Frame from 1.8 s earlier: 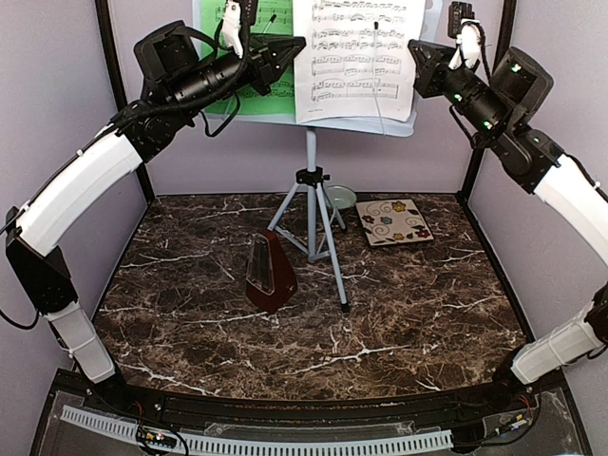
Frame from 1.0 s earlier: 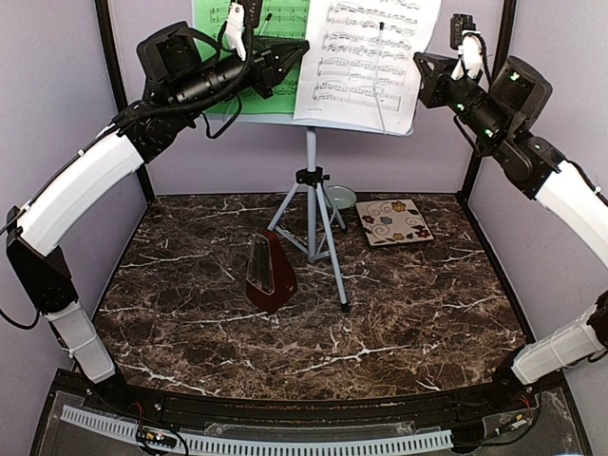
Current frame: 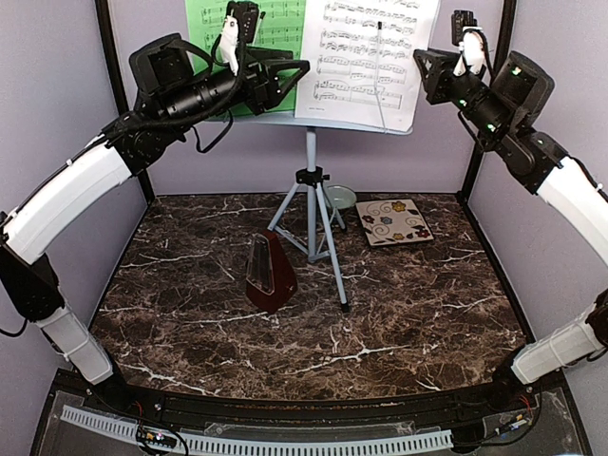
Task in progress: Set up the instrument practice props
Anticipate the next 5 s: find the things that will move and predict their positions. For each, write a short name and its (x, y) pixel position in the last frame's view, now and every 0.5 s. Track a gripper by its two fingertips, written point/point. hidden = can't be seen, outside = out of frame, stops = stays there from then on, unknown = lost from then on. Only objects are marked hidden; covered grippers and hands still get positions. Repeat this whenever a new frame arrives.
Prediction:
white sheet music: (364, 61) (363, 61) (363, 61) (363, 61) (363, 61) (363, 61) (363, 61) (363, 61) (363, 61) (354, 58) (351, 58)
red-brown metronome: (271, 275) (271, 275) (271, 275) (271, 275) (271, 275) (271, 275) (271, 275) (271, 275) (272, 275) (282, 276) (288, 278)
clear metronome cover: (260, 265) (260, 265) (260, 265) (260, 265) (260, 265) (260, 265) (260, 265) (260, 265) (262, 266) (276, 268) (284, 269)
robot's left gripper: (292, 56)/(307, 66) (288, 58)/(304, 70) (281, 69)/(294, 87) (250, 129)/(264, 150) (216, 205)/(234, 214) (225, 228)/(240, 234) (235, 258)/(250, 270) (245, 264)/(261, 278) (250, 271)/(263, 286) (263, 272)/(275, 286) (268, 300)/(277, 317)
robot's right gripper: (415, 53)/(426, 52) (411, 52)/(432, 51) (406, 51)/(440, 49) (414, 58)/(453, 55) (405, 150)/(438, 143) (350, 224)/(380, 214) (313, 237)/(344, 223) (307, 233)/(338, 220) (300, 119)/(319, 124) (295, 74)/(300, 98) (312, 109)/(312, 128)

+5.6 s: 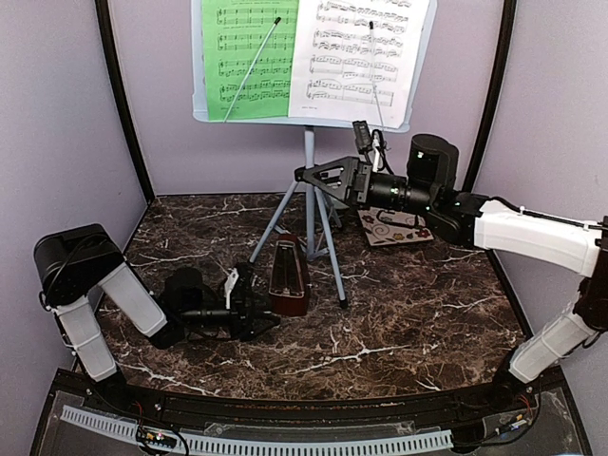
red-brown metronome: (289, 278) (289, 278) (300, 281) (300, 281) (299, 281) (290, 285) (283, 289) stops
clear metronome cover: (286, 270) (286, 270) (300, 273) (300, 273) (299, 274) (292, 277) (288, 283) stops
robot's left gripper: (270, 301)/(278, 319) (258, 273)/(270, 288) (281, 303)/(288, 323) (244, 291)/(256, 304) (244, 291)/(256, 304) (256, 307)/(265, 320) (250, 309)/(263, 327) (252, 302)/(267, 321) (254, 303)/(263, 316) (242, 301)/(257, 320) (241, 303)/(253, 313)
robot's right gripper: (305, 176)/(318, 185) (302, 232)/(329, 230) (292, 249)/(321, 242) (279, 259)/(309, 246) (278, 265)/(306, 252) (273, 271)/(295, 258) (270, 277)/(287, 263) (269, 279)/(284, 265) (269, 277)/(286, 263) (277, 294)/(301, 273) (288, 308)/(309, 289)

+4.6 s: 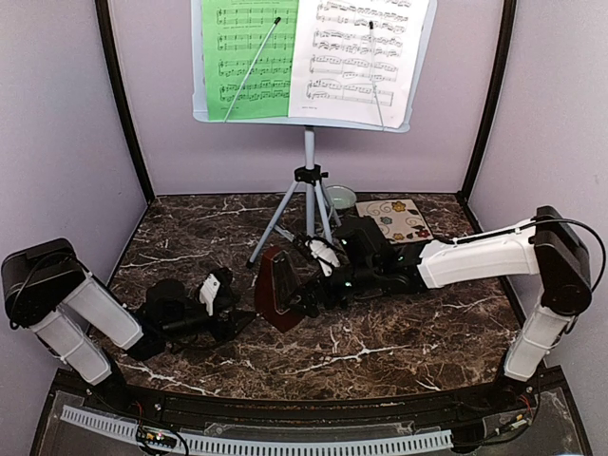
red-brown metronome: (280, 292) (280, 292) (277, 286) (275, 287) (275, 287) (273, 286) (267, 283) (260, 281) (256, 275) (253, 269) (253, 267)
clear metronome cover: (286, 284) (286, 284) (276, 278) (271, 279) (271, 279) (267, 279) (258, 278) (249, 278) (241, 275) stops
robot's left gripper: (241, 298)/(256, 315) (243, 301)/(256, 309) (250, 281)/(262, 286) (225, 260)/(248, 270) (233, 272)/(261, 288) (255, 263)/(291, 277) (258, 263)/(291, 272) (249, 268)/(275, 279) (243, 240)/(267, 268) stops
robot's right gripper: (286, 303)/(309, 282) (286, 314)/(306, 295) (279, 330)/(297, 309) (286, 341)/(305, 320) (299, 313)/(323, 295) (302, 311)/(328, 294) (302, 308)/(328, 291) (296, 311)/(322, 291) (291, 300)/(307, 285) (284, 289)/(293, 278) (279, 288)/(285, 281)

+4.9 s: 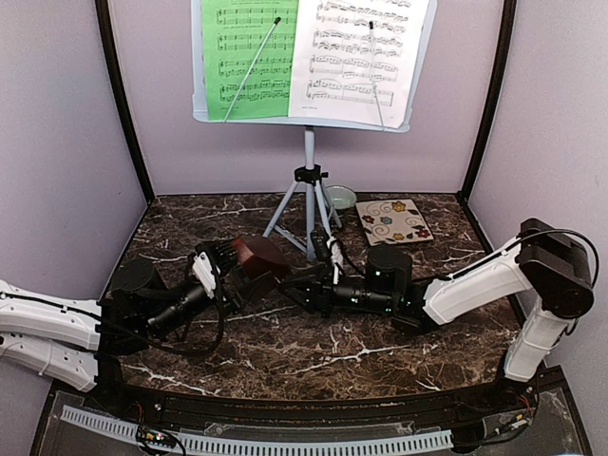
red-brown metronome: (253, 268) (254, 265) (253, 262) (254, 260) (256, 261) (262, 265) (269, 268) (289, 289) (292, 294) stops
clear metronome cover: (238, 274) (239, 272) (239, 271) (240, 271) (242, 270) (249, 266) (256, 262) (277, 282) (280, 287) stops
robot's left gripper: (245, 240)/(269, 272) (246, 237)/(271, 269) (244, 233)/(270, 264) (242, 233)/(268, 265) (241, 233)/(266, 266) (250, 239)/(276, 267) (259, 243)/(284, 260) (281, 262)/(304, 276) (283, 260)/(313, 279) (267, 253)/(294, 274) (268, 251)/(289, 271)
robot's right gripper: (279, 288)/(286, 280) (280, 284)/(282, 282) (282, 277)/(282, 277) (284, 275)/(285, 275) (285, 274)/(285, 274) (298, 259)/(300, 261) (308, 271)/(321, 265) (308, 264)/(327, 254) (308, 254)/(329, 243) (300, 243)/(324, 233) (294, 250)/(317, 244)

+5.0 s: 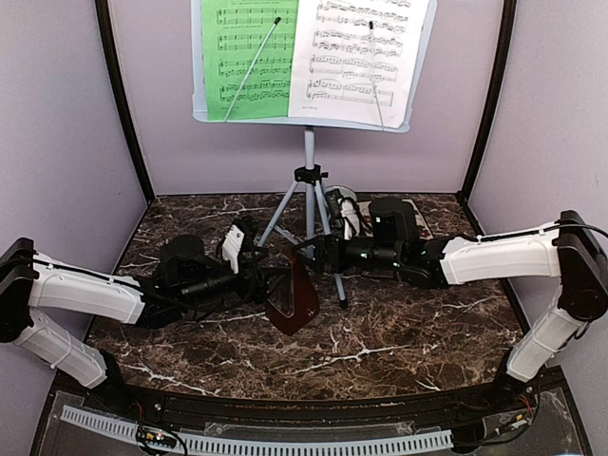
robot's left gripper: (268, 251)/(289, 271) (274, 253)/(292, 270) (279, 254)/(290, 266) (276, 258)/(287, 271) (278, 257)/(288, 270) (280, 255)/(291, 269) (275, 252)/(290, 270) (276, 254)/(290, 270) (277, 255)/(288, 267) (277, 257)/(287, 270) (271, 262)/(282, 275)

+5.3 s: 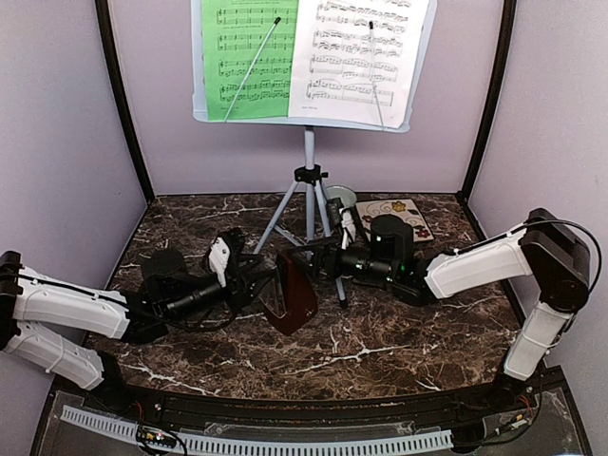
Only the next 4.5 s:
clear metronome cover: (273, 289) (225, 265) (206, 276) (199, 281) (199, 283) (199, 286) (199, 288) (198, 297) (196, 306) (194, 308)
robot's left gripper: (262, 257)/(273, 269) (215, 231)/(228, 235) (200, 255)/(213, 256) (199, 259)/(211, 260) (199, 244)/(216, 244) (241, 271)/(251, 273) (260, 285)/(267, 288) (254, 298)/(261, 301) (261, 306)/(267, 309) (257, 305)/(264, 309)
robot's right gripper: (291, 256)/(311, 248) (286, 255)/(307, 246) (278, 258)/(299, 247) (275, 260)/(298, 246) (283, 266)/(307, 249) (307, 315)/(326, 299) (313, 329)/(325, 321) (302, 313)/(313, 306) (308, 304)/(317, 297) (303, 298)/(320, 286)

